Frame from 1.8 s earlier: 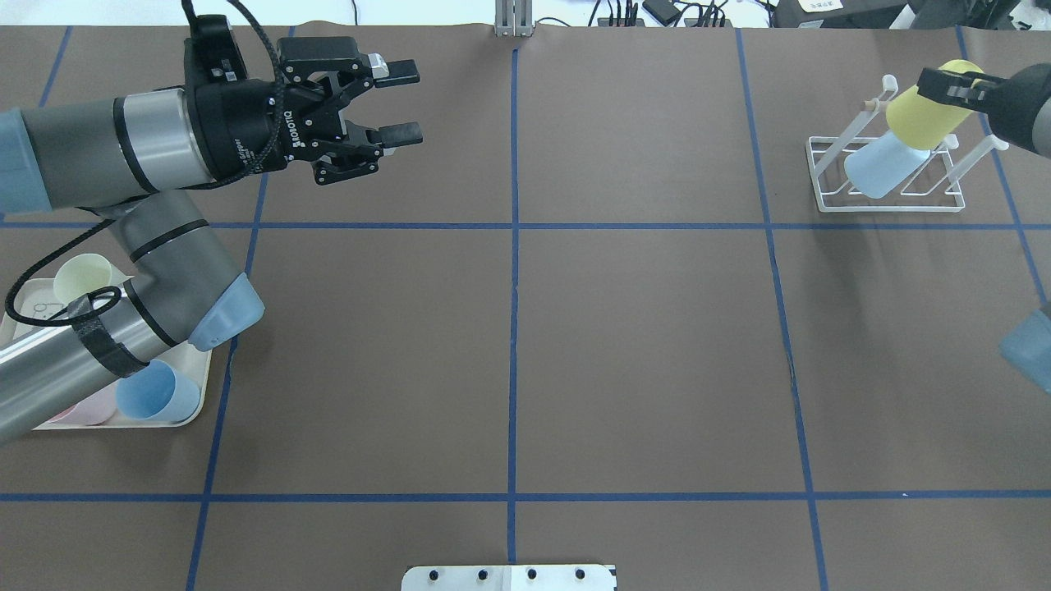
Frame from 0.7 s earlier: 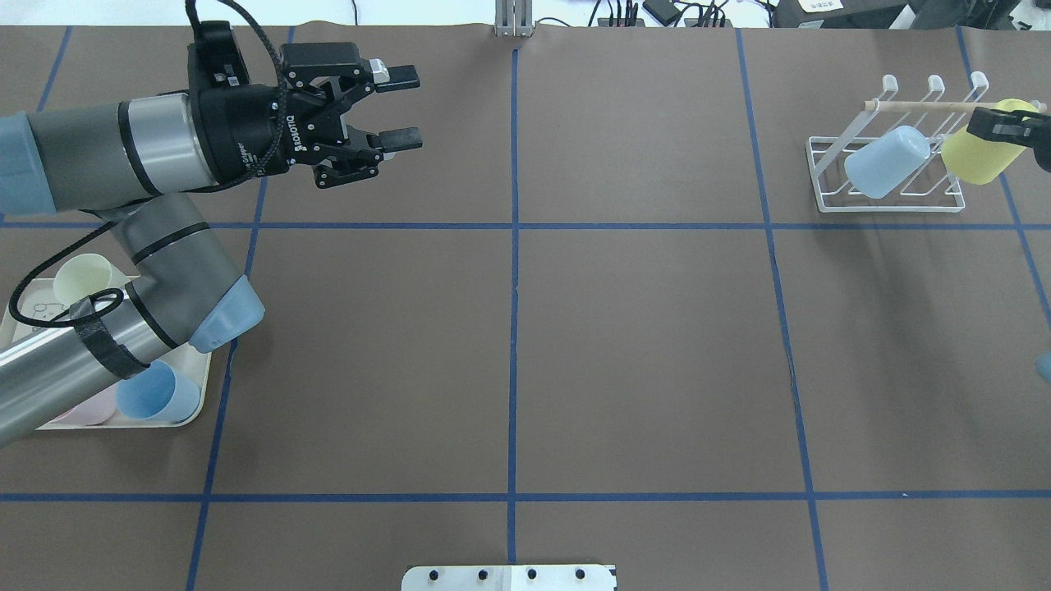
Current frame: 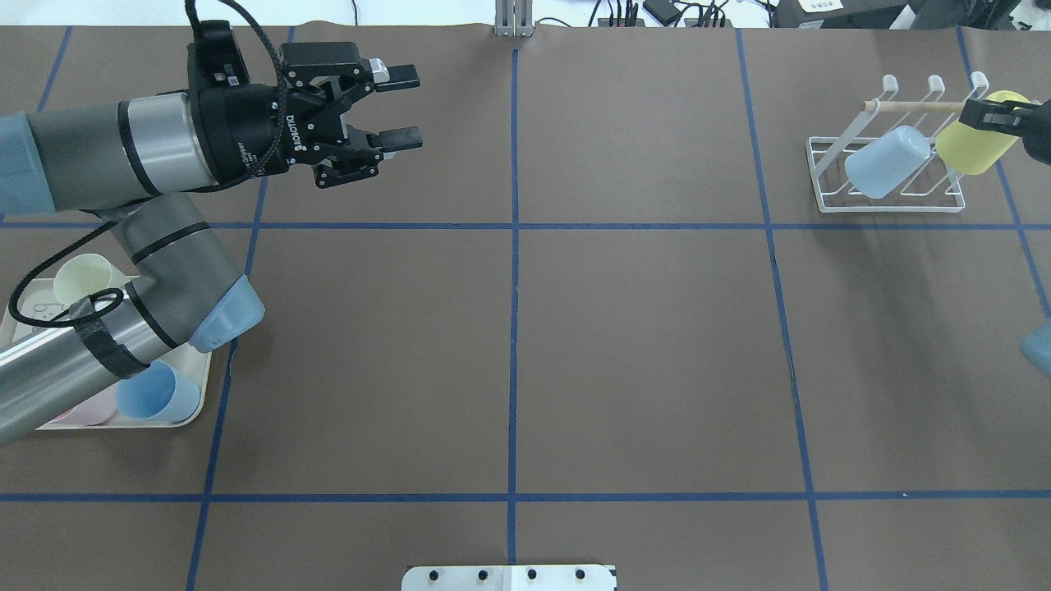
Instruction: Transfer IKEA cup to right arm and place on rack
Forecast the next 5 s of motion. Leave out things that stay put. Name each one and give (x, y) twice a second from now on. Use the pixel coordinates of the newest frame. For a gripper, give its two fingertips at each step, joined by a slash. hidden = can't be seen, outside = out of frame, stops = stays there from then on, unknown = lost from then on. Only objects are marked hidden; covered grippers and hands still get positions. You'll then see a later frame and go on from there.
yellow cup: (980, 135) (977, 137) (977, 140) (960, 148) (943, 156) (930, 163) (930, 163) (930, 163) (930, 163) (930, 163) hidden
robot's left gripper: (419, 134)/(416, 79) (420, 134)/(417, 79) (421, 133)/(417, 78) (421, 133)/(418, 77) (421, 133)/(417, 76) (417, 129)/(414, 73) (341, 128)/(344, 94) (175, 120)/(195, 119) (61, 142)/(97, 157) (19, 182)/(61, 197) (30, 219)/(73, 231)
robot's right gripper: (970, 106)/(1021, 111) (965, 108)/(1016, 114) (963, 112)/(1013, 117) (948, 109)/(997, 114) (932, 112)/(995, 118) (927, 111)/(994, 117) (910, 108)/(976, 114) (822, 147)/(882, 158) (727, 160)/(790, 173) (654, 147)/(727, 156) (653, 162)/(730, 168)

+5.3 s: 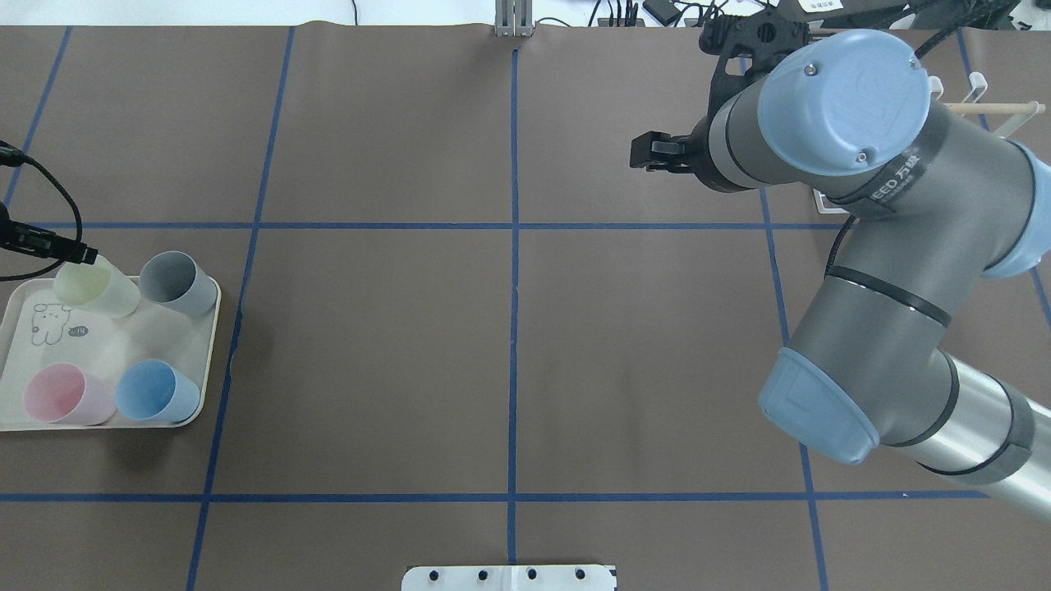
cream white cup: (97, 286) (97, 286) (97, 286) (97, 286) (61, 263) (28, 236) (31, 212) (187, 145) (341, 134) (399, 125) (415, 90)
robot's left gripper: (55, 245)/(93, 256) (61, 257)/(92, 265) (57, 263)/(89, 272) (58, 278)/(83, 285) (54, 279)/(55, 280) outside (13, 190)/(14, 191) (155, 133)/(157, 132) (313, 154)/(314, 153) (375, 151)/(376, 150) (386, 124)/(386, 122)
robot's right gripper: (653, 164)/(729, 169) (653, 163)/(730, 169) (653, 164)/(729, 170) (651, 163)/(728, 169) (651, 163)/(728, 169) (648, 164)/(725, 170) (623, 160)/(700, 171) (525, 145)/(596, 186) (470, 95)/(527, 162) (467, 67)/(515, 141) (510, 28)/(549, 114)

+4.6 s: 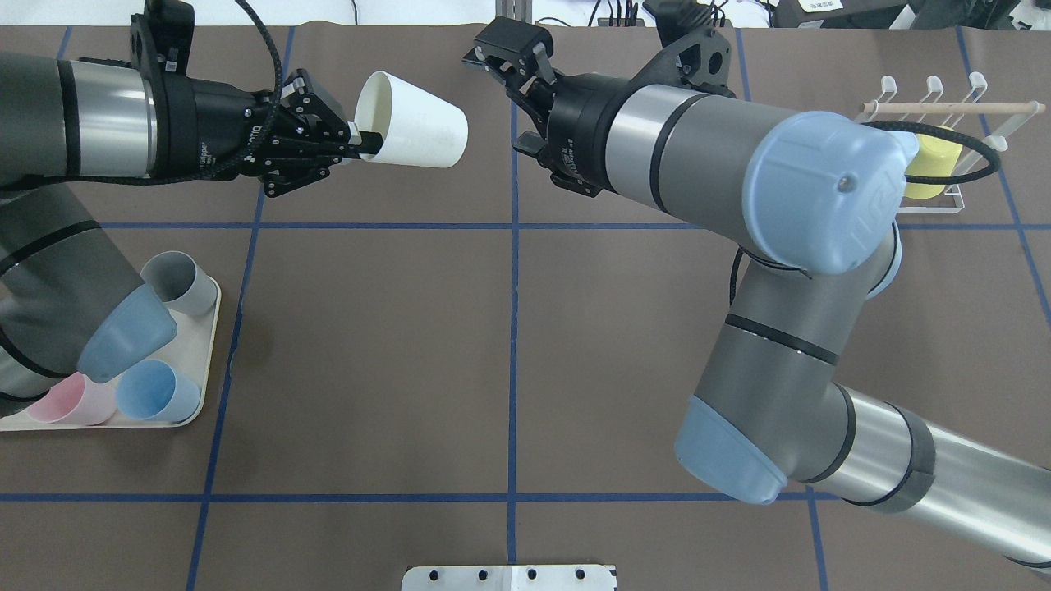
cream white cup: (411, 122) (415, 82) (415, 61) (427, 39) (446, 31) (454, 30) (474, 31) (497, 28) stops
robot's left gripper: (380, 147)/(380, 145) (385, 115)/(385, 113) (388, 90)/(388, 88) (402, 77)/(402, 75) (420, 69)/(419, 67) (435, 73)/(435, 71) (447, 74)/(446, 72) (465, 69)/(465, 67) stops
robot's right gripper: (475, 59)/(520, 136) (515, 21)/(551, 111) outside/(535, 102) outside/(528, 98) outside/(524, 96) outside/(523, 86) outside/(521, 78) outside/(521, 78) outside/(522, 78) outside/(522, 78) outside/(515, 64)

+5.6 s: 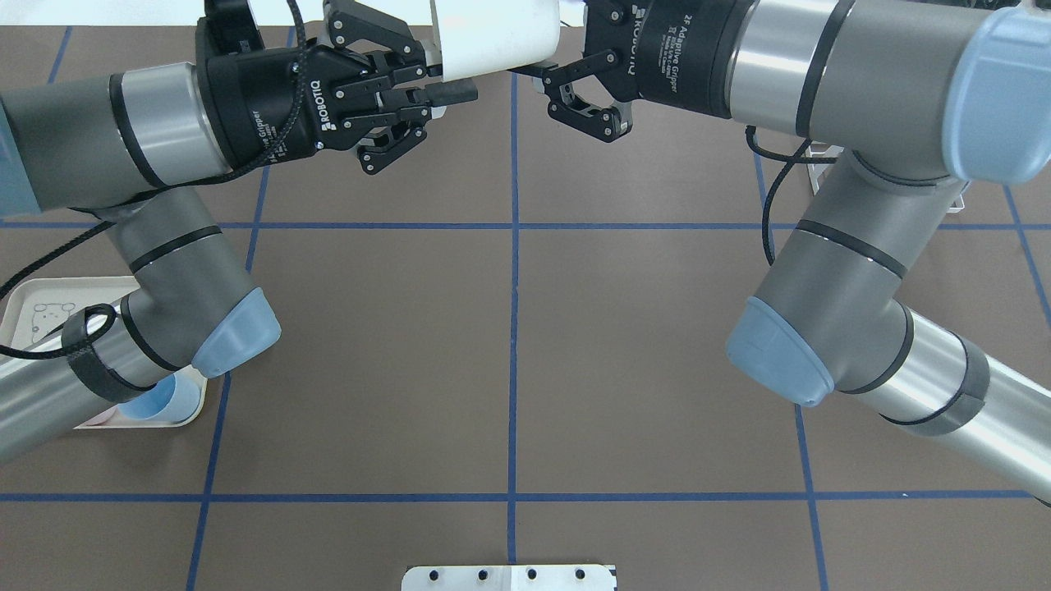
cream white cup: (496, 25) (505, 24) (561, 20) (699, 17) hidden hidden hidden (1048, 136) (1034, 136) (1023, 127) (1016, 126)
robot's left gripper: (473, 80)/(472, 66) (464, 110)/(460, 36) (458, 114)/(454, 43) (455, 117)/(452, 47) (455, 120)/(453, 52) stops
robot's right gripper: outside/(511, 59) outside/(514, 56) outside/(575, 42) outside/(701, 17) outside/(911, 21) (1042, 59)/outside outside outside (1027, 97)/outside (1014, 88)/outside (1005, 90)/outside

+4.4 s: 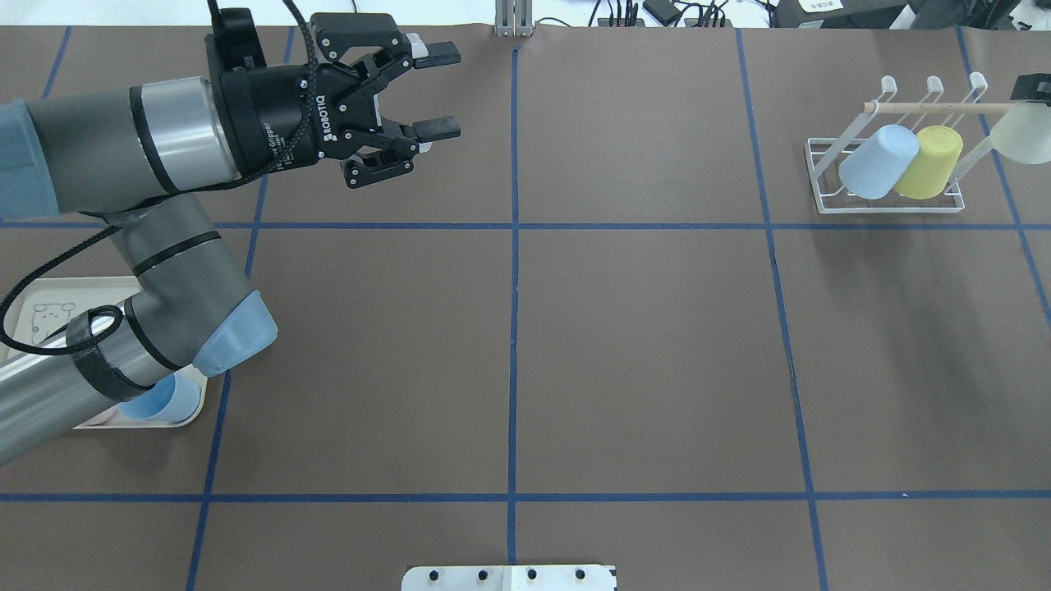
cream white cup: (1025, 128) (1017, 125) (1013, 129) (1010, 130) (999, 134) (988, 146) (980, 154) (980, 154) (980, 154) hidden hidden
robot's left gripper: (456, 123)/(455, 56) (457, 123)/(456, 56) (457, 123)/(456, 56) (456, 123)/(455, 56) (457, 122)/(456, 55) (458, 122)/(457, 54) (454, 126)/(457, 62) (389, 164)/(413, 124) (227, 230)/(264, 220) (65, 313)/(113, 314) (25, 346)/(76, 348)
robot's right gripper: (1019, 90)/outside (1007, 89)/outside (1001, 93)/outside (992, 97)/(1044, 101) (981, 102)/(1030, 106) (972, 103)/(1039, 108) (977, 108)/(1047, 114) (946, 117)/(1009, 134) (864, 155)/(920, 176) (811, 175)/(864, 196) (795, 184)/(848, 206)

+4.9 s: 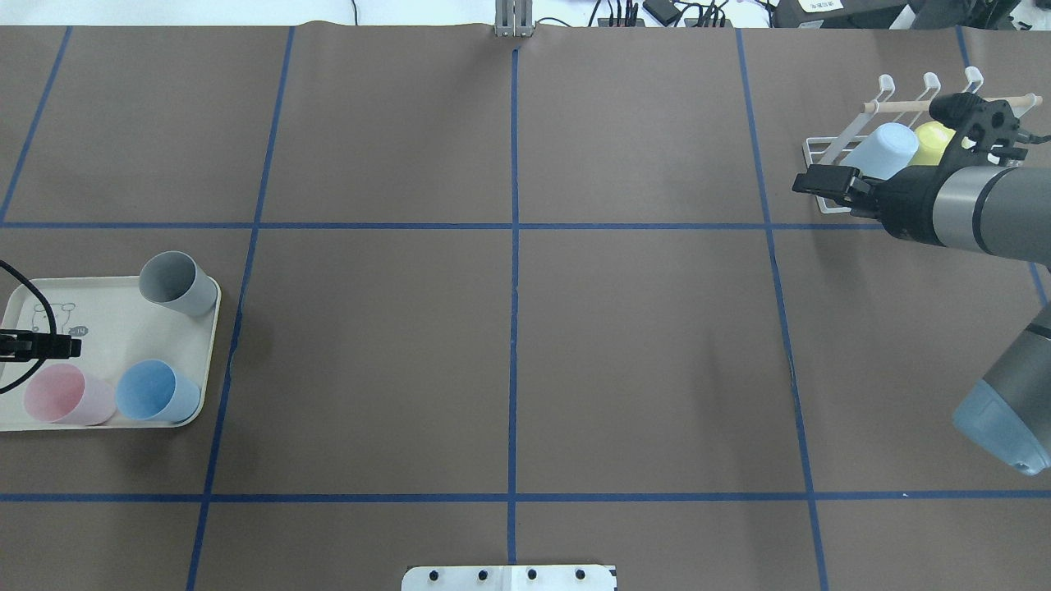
pink cup: (69, 396) (69, 396) (69, 396) (69, 396) (69, 396) (69, 396) (67, 392) (43, 358) (94, 302) (247, 215) (353, 178)
robot's left gripper: (27, 344)/(78, 346) (9, 363)/(62, 364) outside/(59, 400) outside/(59, 400) outside/(65, 397) (11, 396)/(69, 394) (40, 395)/(44, 395) outside (55, 292)/(56, 292) (226, 212)/(227, 212) (320, 197)/(321, 196)
robot's right gripper: (796, 183)/(850, 204) (785, 189)/(838, 211) (778, 193)/(831, 215) (777, 192)/(831, 213) (778, 191)/(831, 213) (778, 191)/(831, 213) (778, 190)/(831, 212) (776, 190)/(829, 212) (729, 188)/(780, 215) (616, 158)/(672, 199) (533, 143)/(595, 196)

